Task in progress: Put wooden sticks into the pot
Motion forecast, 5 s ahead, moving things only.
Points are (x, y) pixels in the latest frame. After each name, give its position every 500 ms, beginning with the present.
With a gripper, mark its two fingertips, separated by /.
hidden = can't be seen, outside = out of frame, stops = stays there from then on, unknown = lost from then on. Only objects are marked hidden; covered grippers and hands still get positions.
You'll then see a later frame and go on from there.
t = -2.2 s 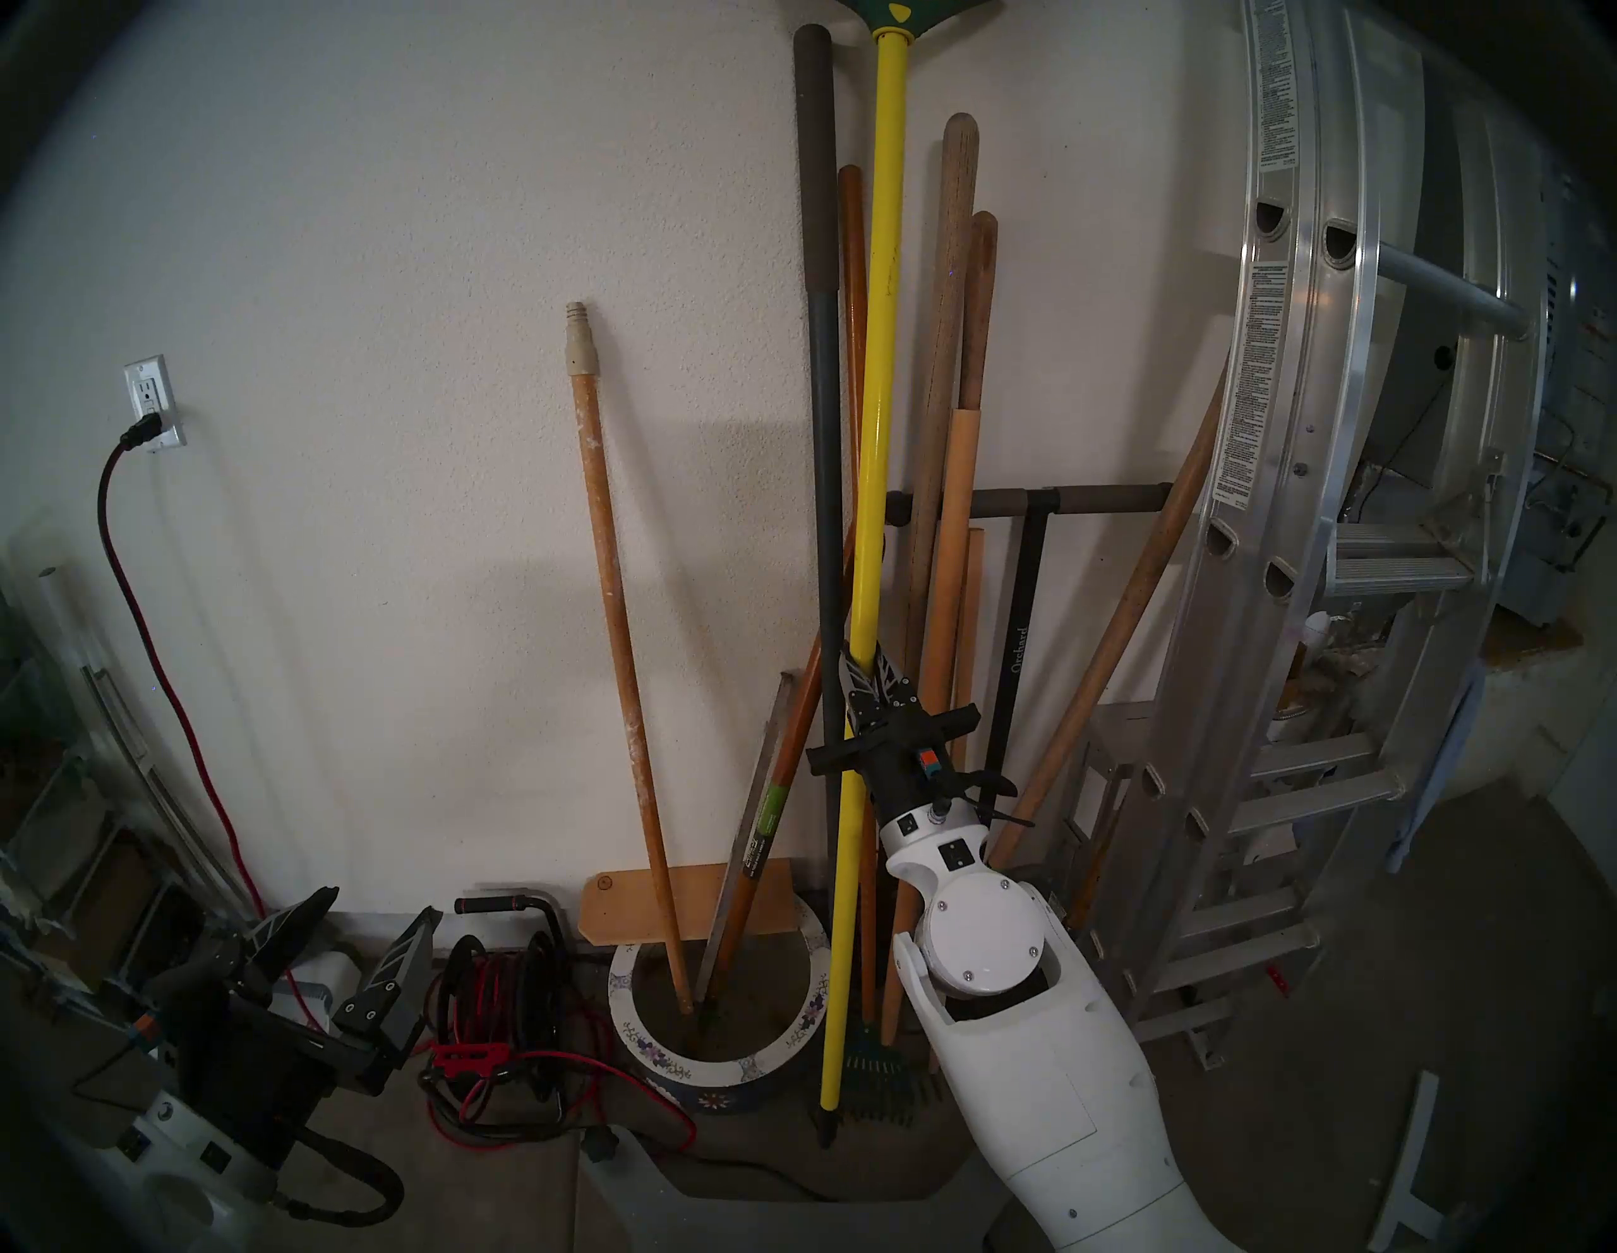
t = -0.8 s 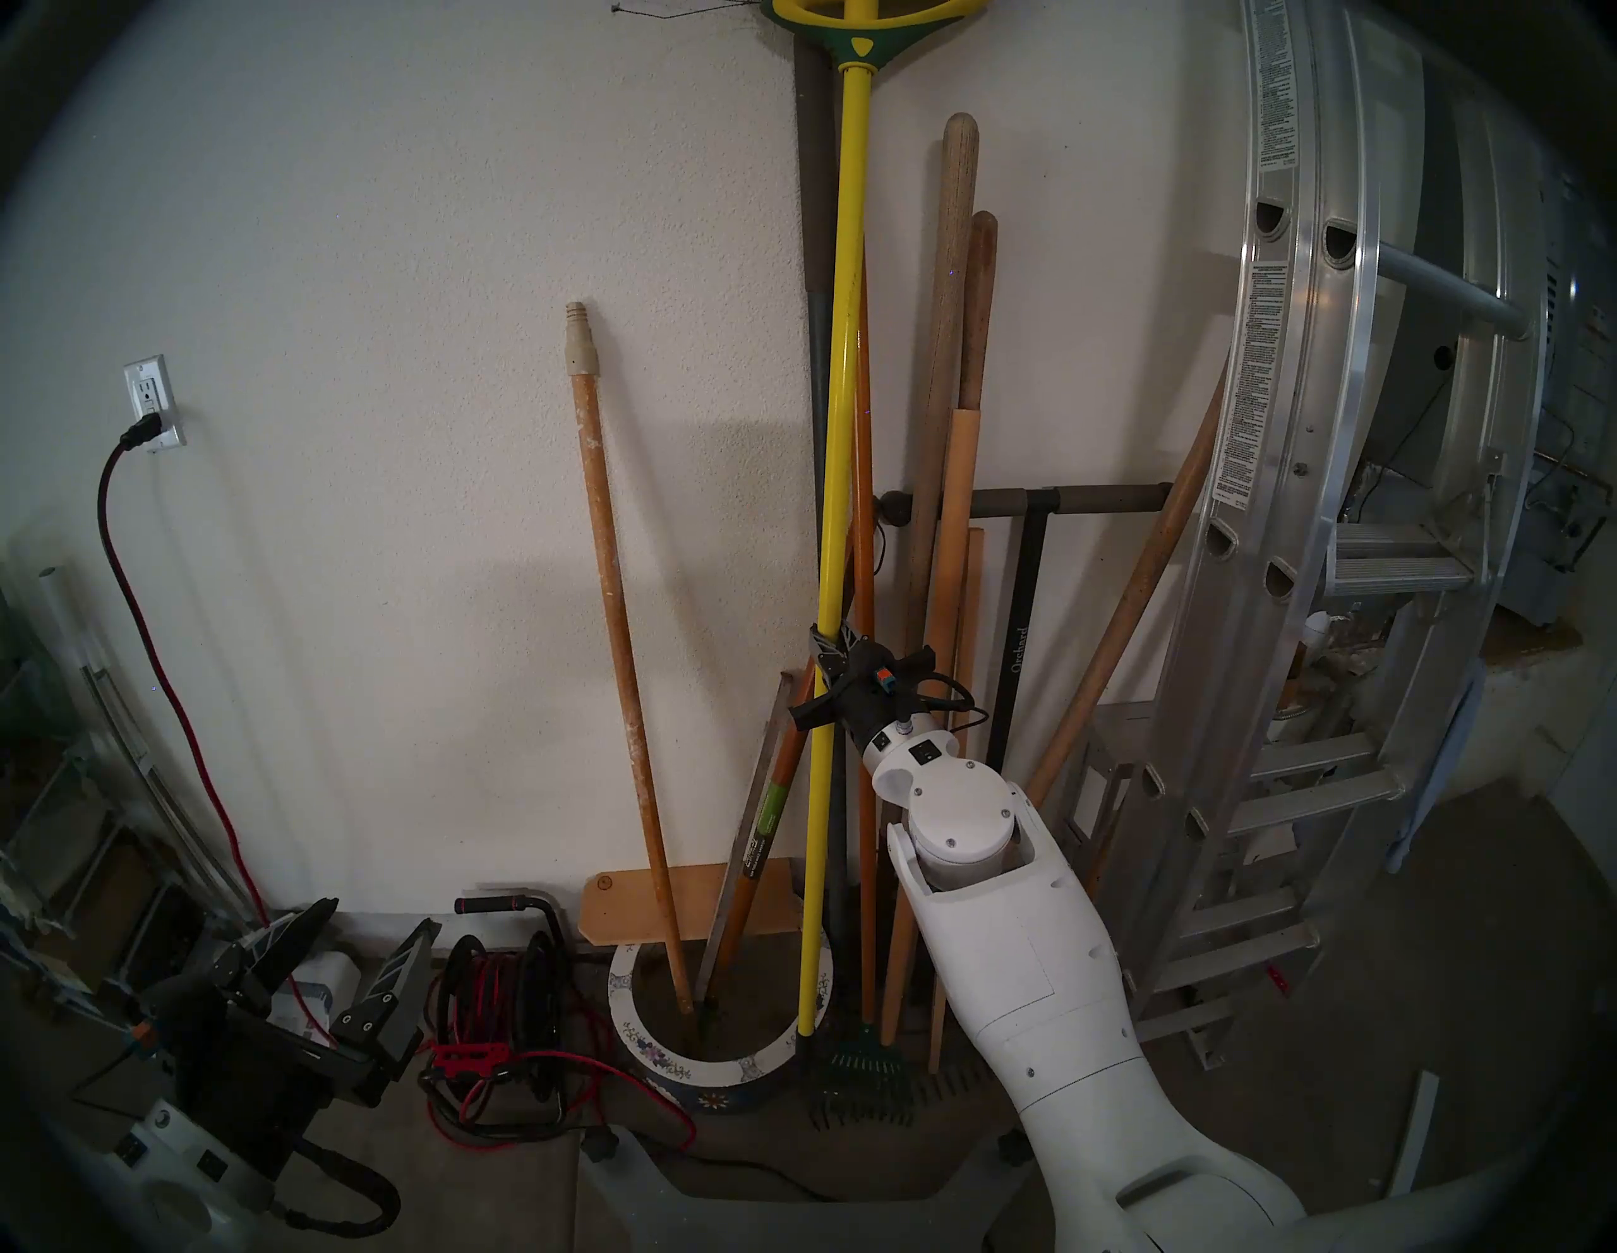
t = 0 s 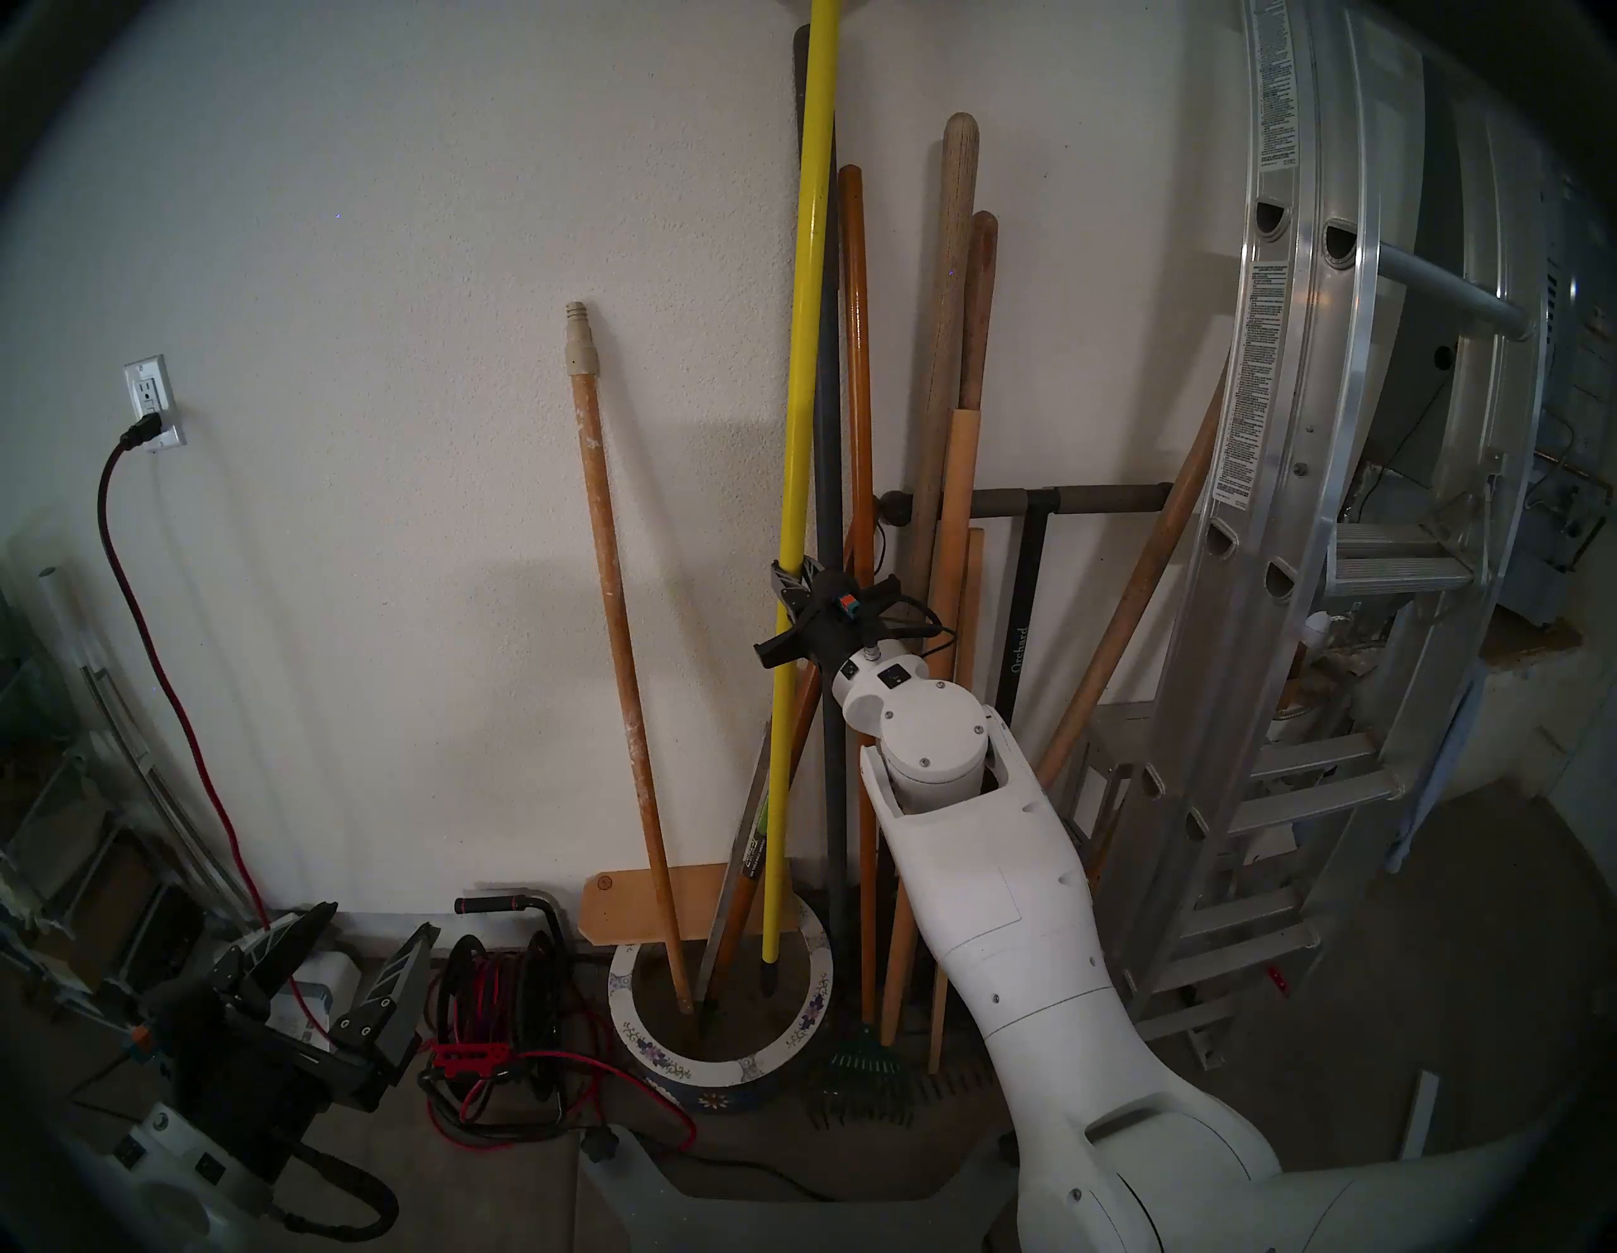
yellow-handled broom with black bristles: (806, 263) (763, 296) (748, 355) (744, 422) (745, 475) (750, 502) (753, 518) stops
robot's right gripper: (783, 554)/(775, 557) (759, 586)/(751, 590) (759, 634)/(752, 637) (762, 698)/(755, 701) (753, 772)/(746, 775) (778, 724)/(718, 750) (784, 706)/(721, 734) (809, 681)/(741, 710) (869, 677)/(795, 699) (947, 690)/(873, 708) (960, 740)/(893, 760)

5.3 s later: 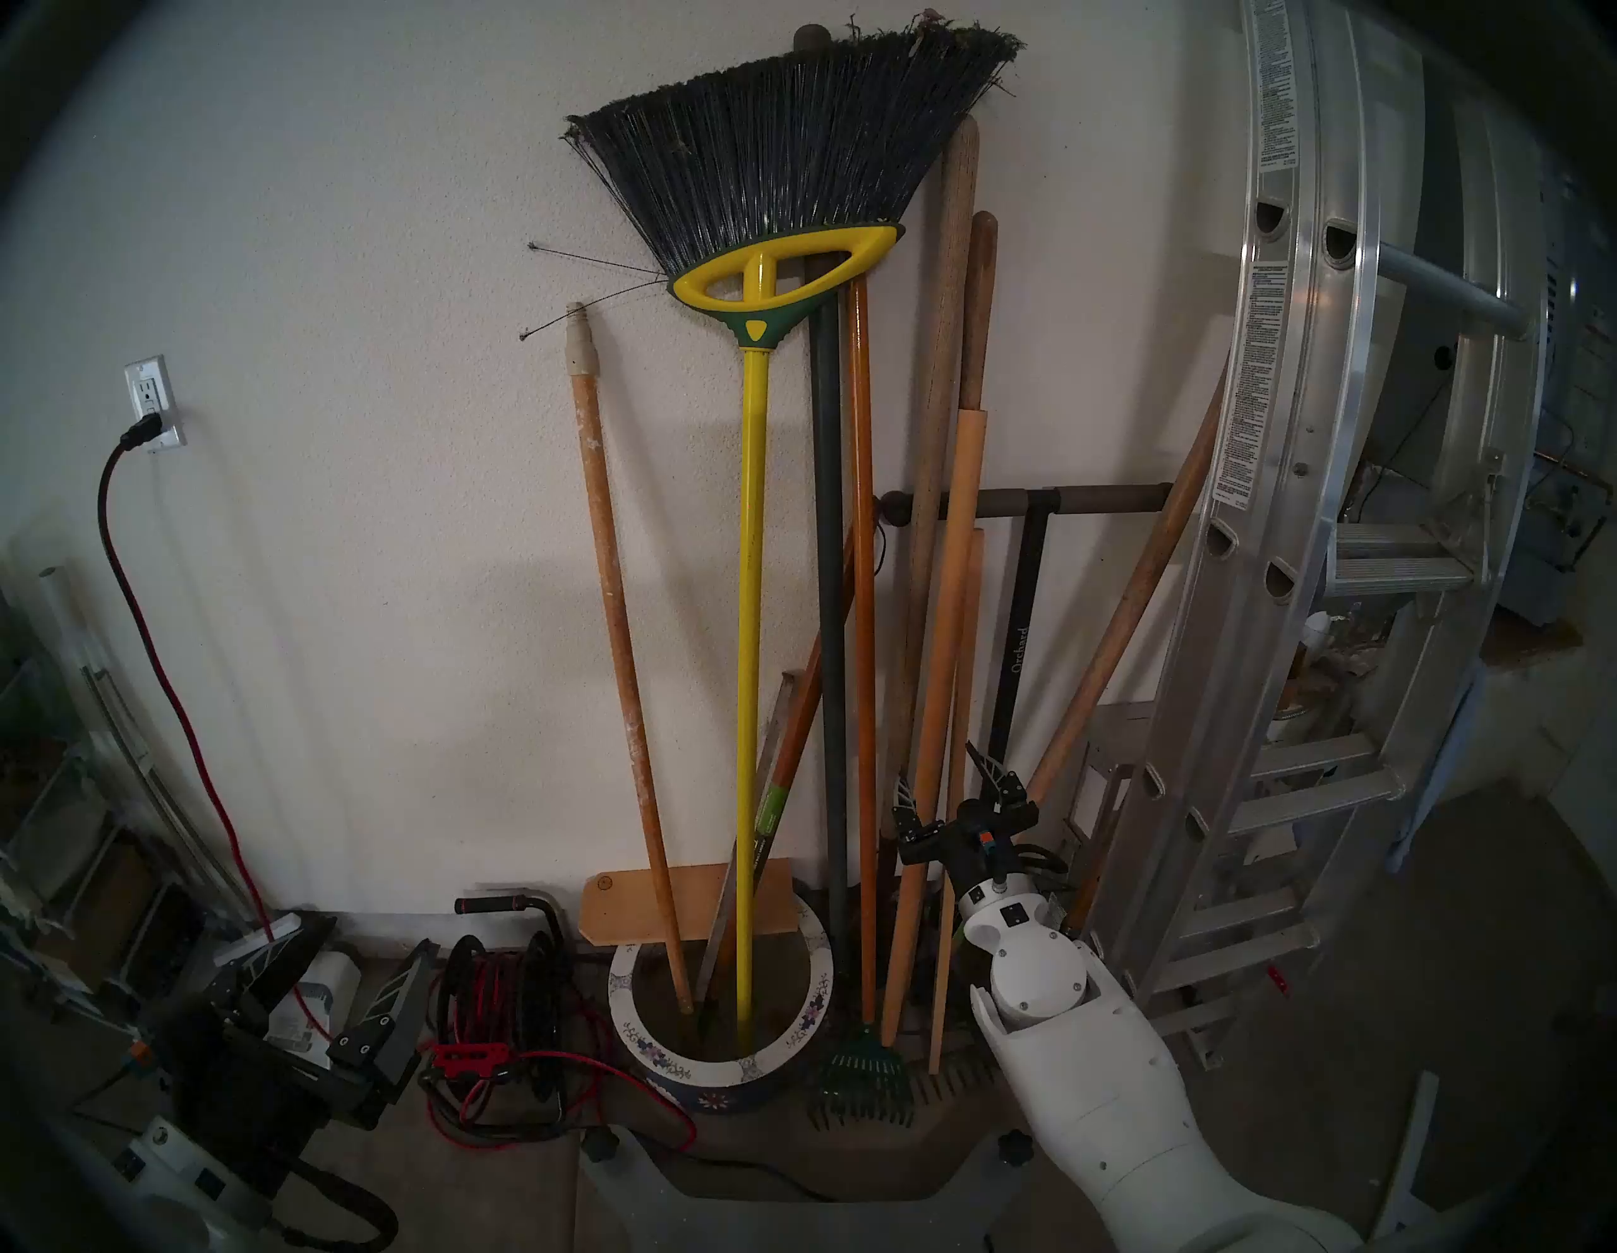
thick light-brown wooden stick: (930, 727) (930, 727) (930, 727) (930, 727) (933, 727) (940, 727) (953, 717) (965, 699) (976, 665) (983, 615) (1002, 561)
robot's right gripper: (965, 748)/(901, 768) (963, 748)/(903, 767) (956, 740)/(899, 759) (953, 732)/(897, 750) (932, 739)/(921, 742) (937, 748)/(926, 751) (949, 737)/(938, 739) (962, 724)/(950, 727) (978, 682)/(964, 684) (979, 653)/(964, 654) (992, 613)/(976, 614)

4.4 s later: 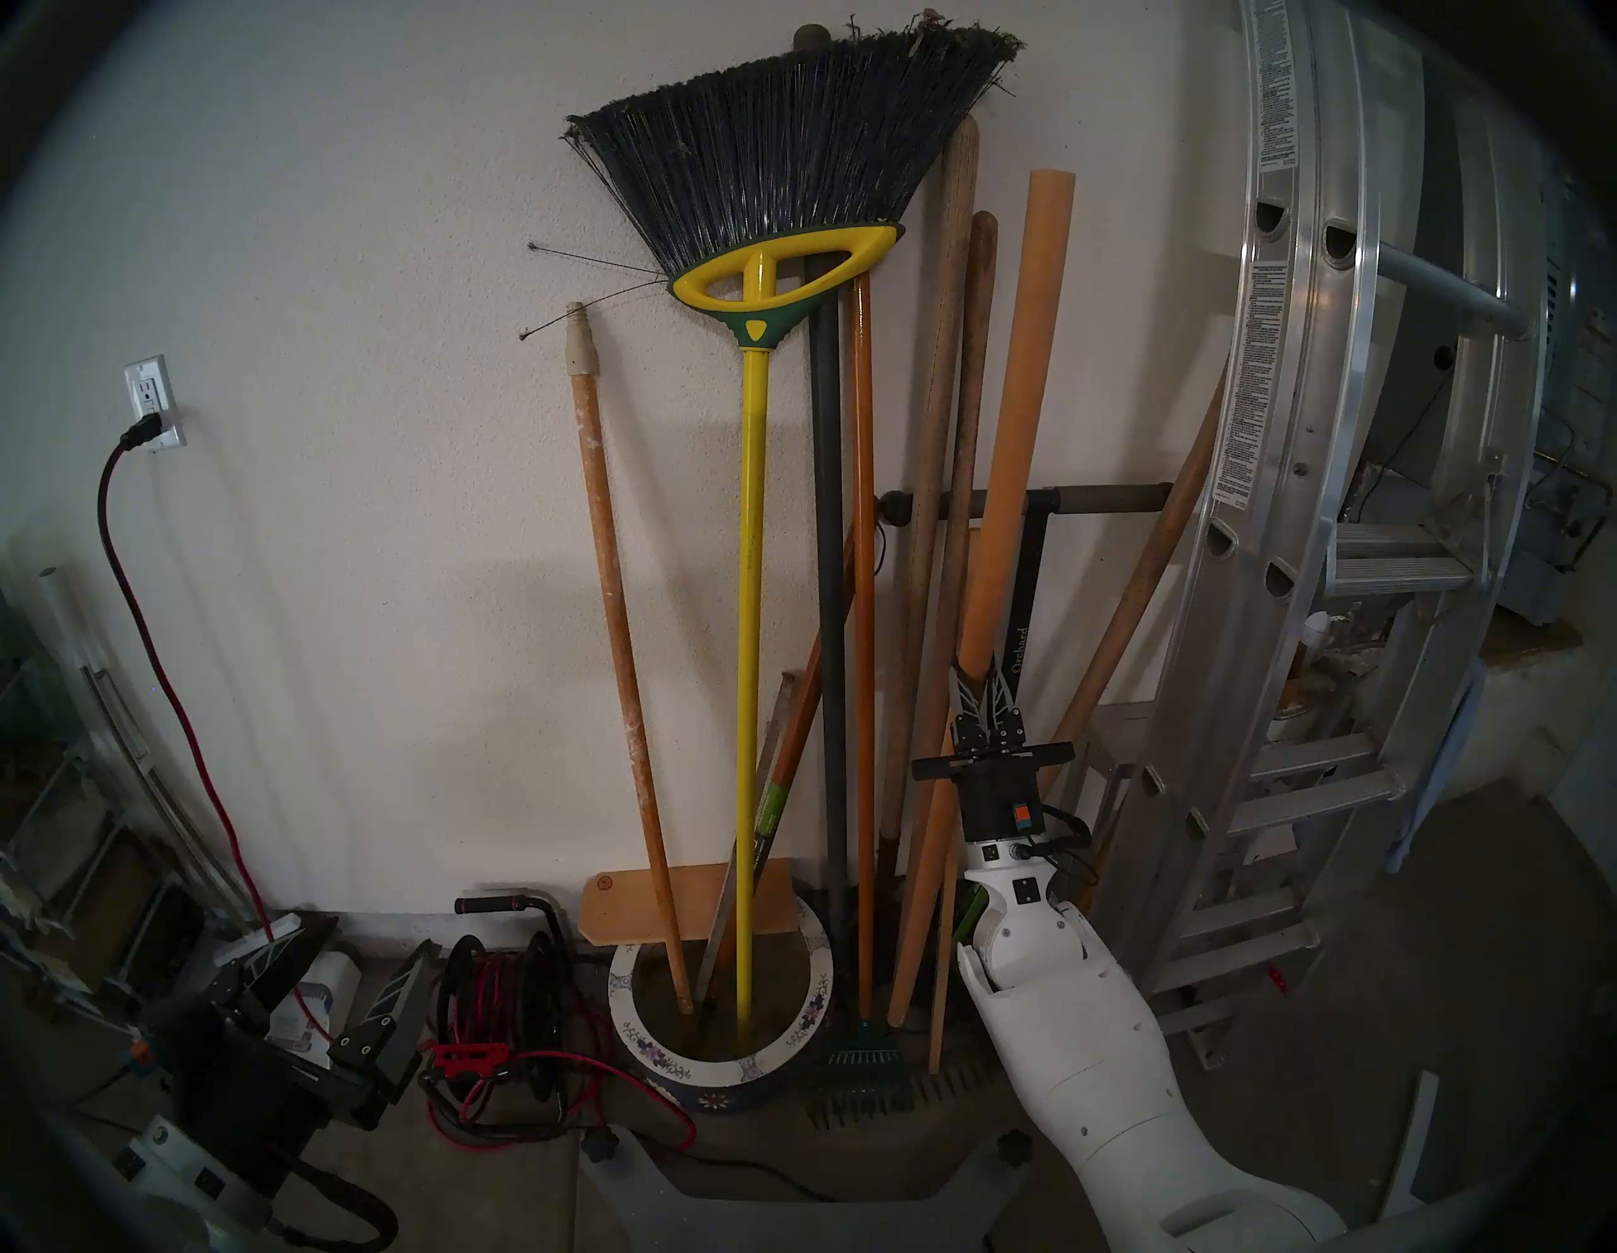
thick light-brown wooden stick: (980, 626) (995, 571) (1026, 524) (1046, 505) (1060, 525) (1007, 536) (874, 536) (749, 514) (694, 500) (640, 500) (587, 500)
robot's right gripper: (979, 656)/(964, 658) (987, 626)/(971, 627) (1017, 566)/(999, 566) (1032, 557)/(1012, 557) (1059, 584)/(1036, 584) (1010, 599)/(985, 602) (889, 567)/(861, 577) (773, 561)/(748, 575) (726, 537)/(704, 549) (669, 552)/(648, 563) (612, 553)/(593, 564)

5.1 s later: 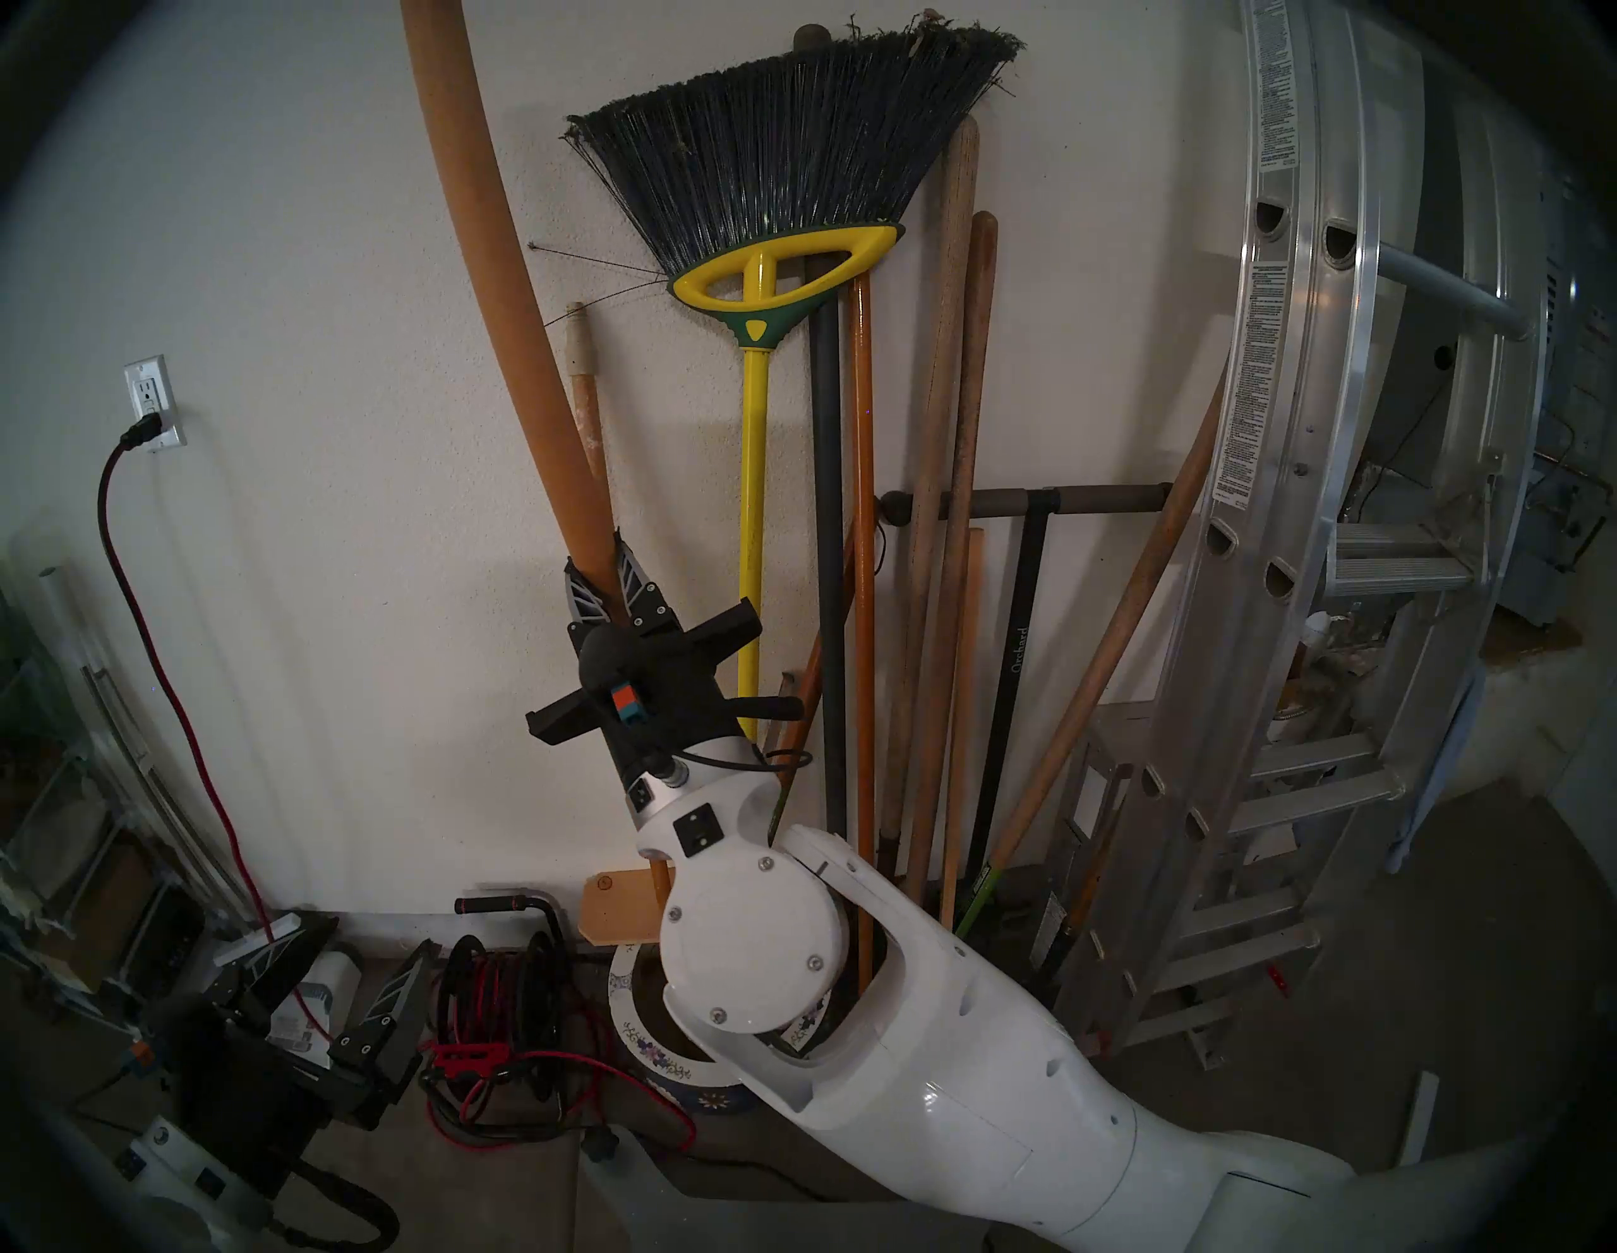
thick light-brown wooden stick: (576, 500) (571, 493) (581, 520) (615, 591) (640, 666) (658, 700) (676, 697) (681, 691) (676, 688) (675, 710) (662, 720)
robot's right gripper: (605, 550)/(586, 560) (591, 532)/(572, 540) (596, 556)/(578, 561) (628, 629)/(611, 633) (659, 717)/(645, 721) (674, 744)/(661, 748) (684, 720)/(673, 725) (688, 702)/(677, 707) (682, 698)/(671, 702) (672, 685)/(661, 690) (695, 673)/(630, 696)

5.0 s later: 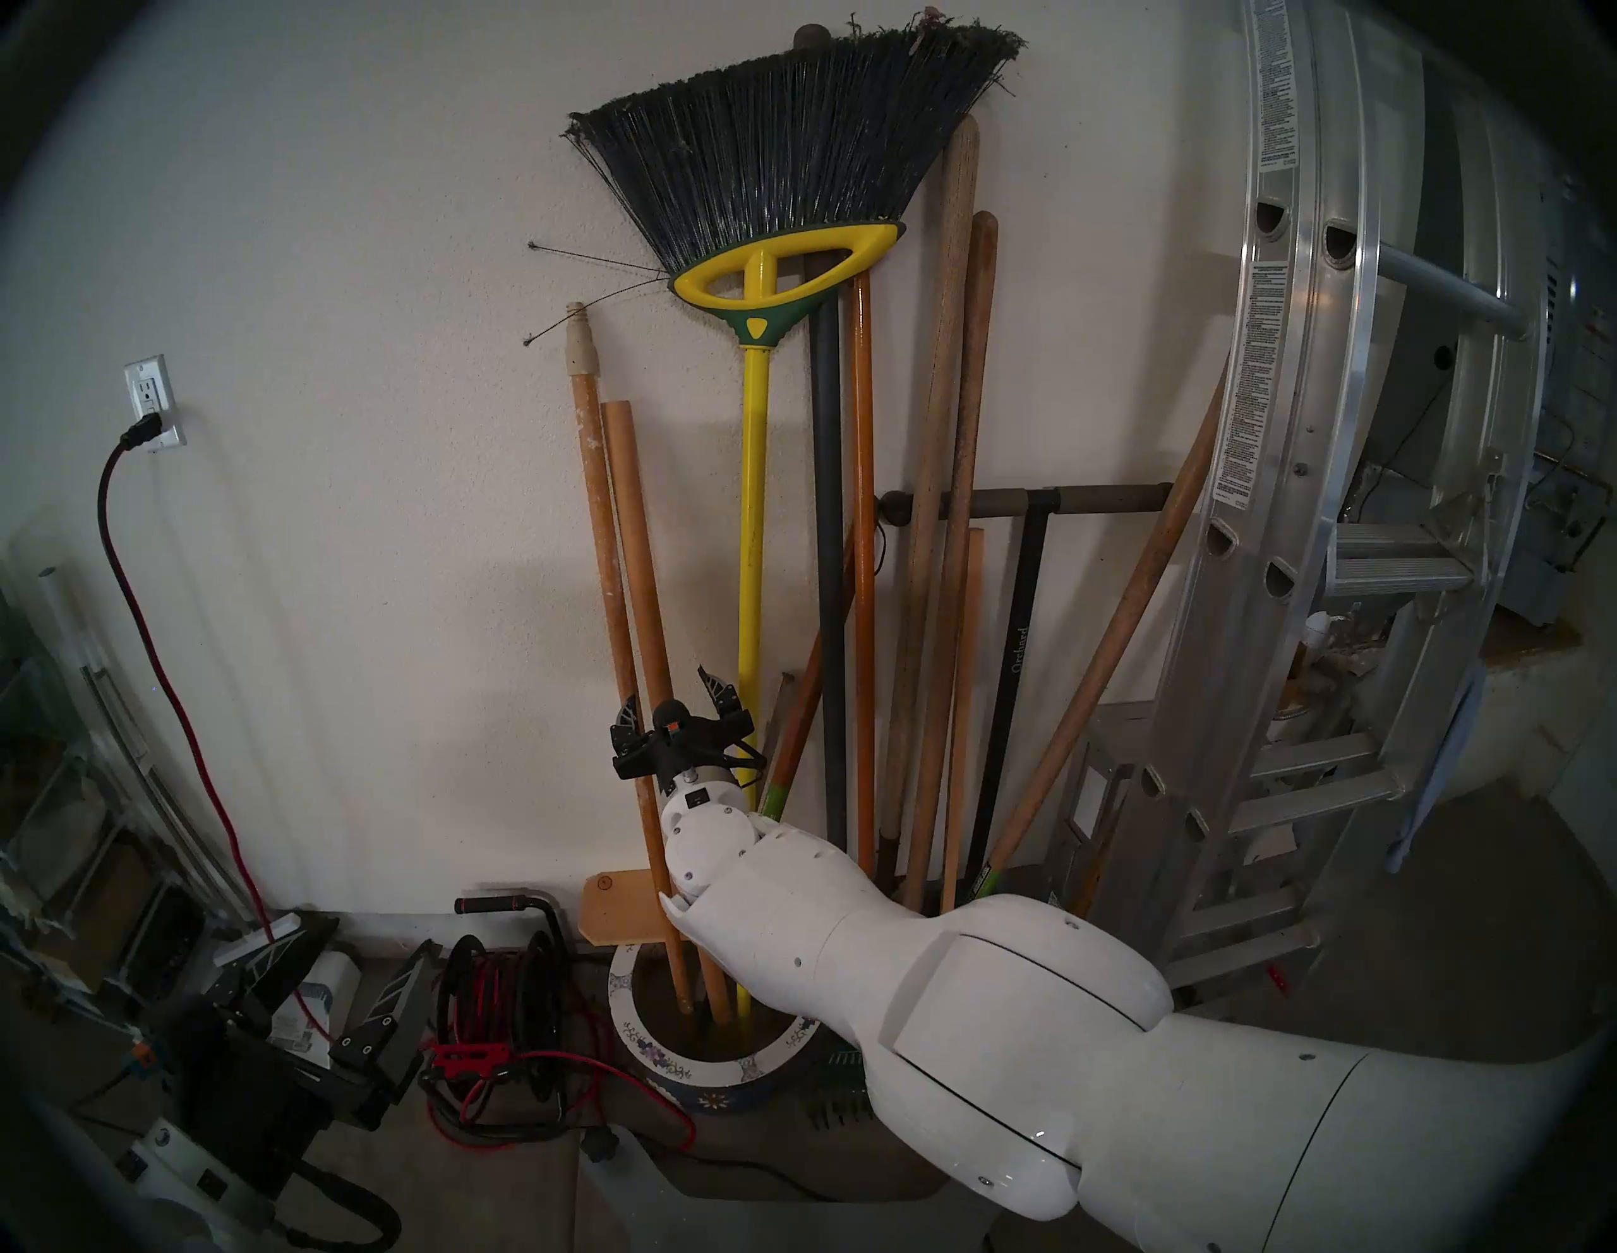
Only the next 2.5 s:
robot's right gripper: (695, 673)/(630, 696) (678, 664)/(608, 685) (685, 674)/(611, 692) (734, 702)/(657, 711) (745, 697)/(662, 697) (766, 686)/(678, 681)

